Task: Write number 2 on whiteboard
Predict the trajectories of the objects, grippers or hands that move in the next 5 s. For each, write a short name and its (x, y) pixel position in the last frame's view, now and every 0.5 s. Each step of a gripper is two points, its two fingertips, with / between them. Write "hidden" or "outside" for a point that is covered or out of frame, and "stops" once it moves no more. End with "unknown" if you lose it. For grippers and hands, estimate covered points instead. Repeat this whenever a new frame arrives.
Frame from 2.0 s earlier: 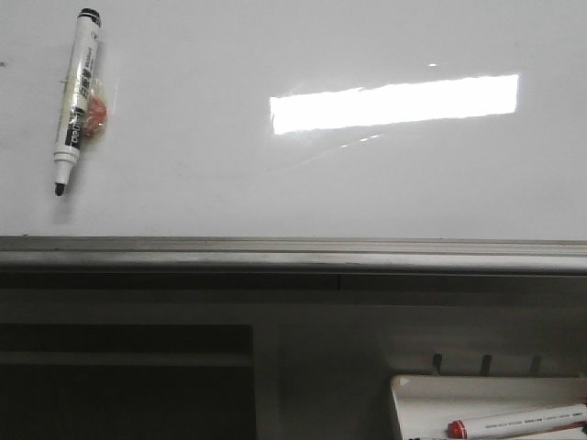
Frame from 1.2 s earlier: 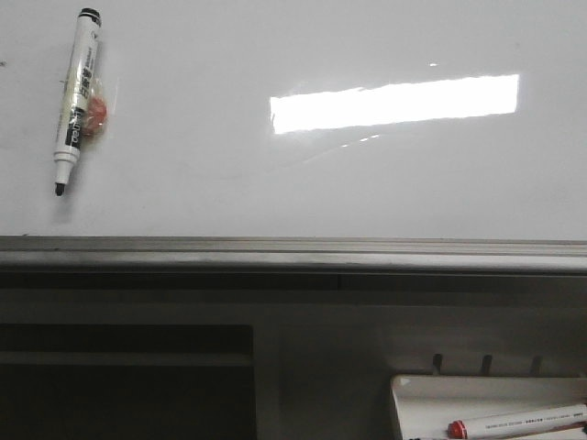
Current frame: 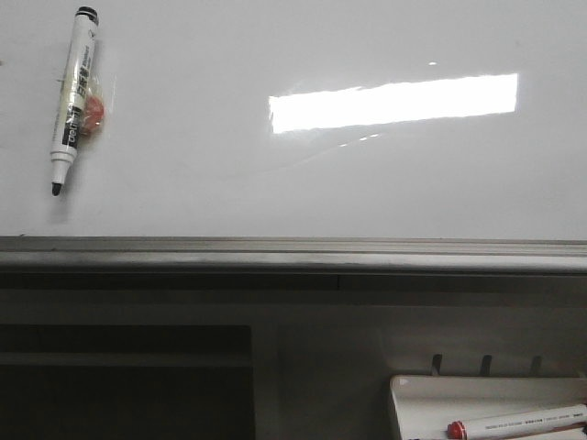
black whiteboard marker with red magnet: (79, 101) (79, 101) (79, 101) (79, 101) (80, 101) (97, 91) (158, 59) (217, 68) (216, 71) (215, 63) (207, 45)
left gripper: outside outside outside (34, 55)/(0, 37) (107, 142)/(59, 109) (106, 149)/(90, 110) (146, 129)/(117, 103) (167, 144)/(145, 95) (168, 145)/(147, 94) (168, 143)/(149, 90) (168, 140)/(151, 82)
right gripper: outside outside outside outside outside outside outside (356, 27)/(344, 0) (252, 51)/(241, 16) (227, 51)/(217, 18) (227, 28)/(218, 8)

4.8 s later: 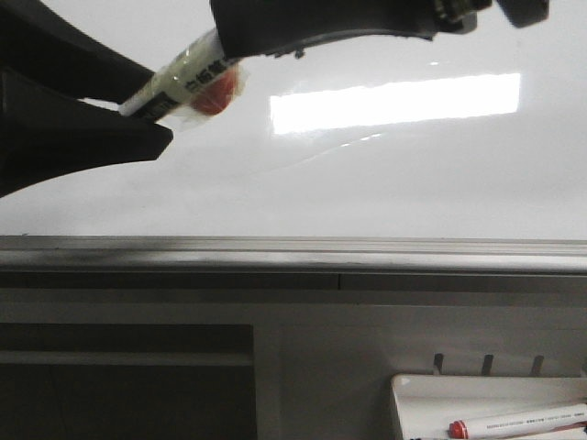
black whiteboard marker with red magnet: (212, 58) (201, 25) (199, 43) (210, 48) (244, 39) (210, 121) (253, 128) (316, 137) (243, 23) (174, 14) (145, 32)
left gripper: (168, 140)/(151, 82) outside outside outside outside outside outside outside outside outside (141, 124)/(100, 52)
right gripper: (229, 44)/(220, 14) (225, 4)/(216, 0) (219, 21)/(208, 9) (226, 29)/(214, 12) (262, 24)/(249, 19) (227, 99)/(212, 79) (272, 107)/(258, 87) (340, 111)/(327, 89) (276, 0)/(260, 0) (214, 0)/(193, 0) (171, 11)/(182, 9)

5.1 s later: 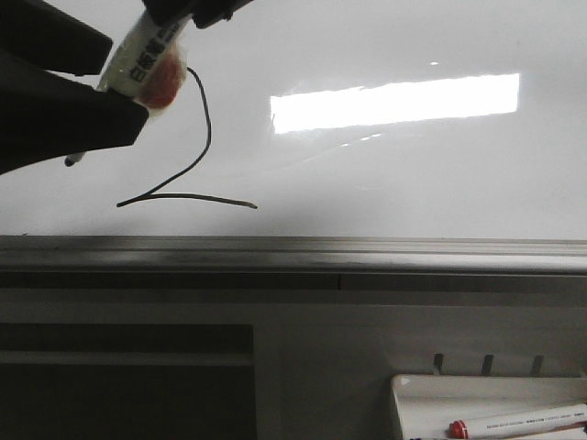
black whiteboard marker with red magnet: (150, 44) (149, 41) (150, 41) (103, 62) (56, 82) (20, 98) (22, 99) stops
left gripper: (142, 124)/(106, 55) (141, 118)/(108, 69) (139, 120)/(106, 72) (103, 124)/(76, 62) (66, 128)/(46, 52) (36, 127)/(20, 42) (35, 106)/(12, 30) (33, 85)/(3, 18) (7, 46)/(0, 0) outside outside

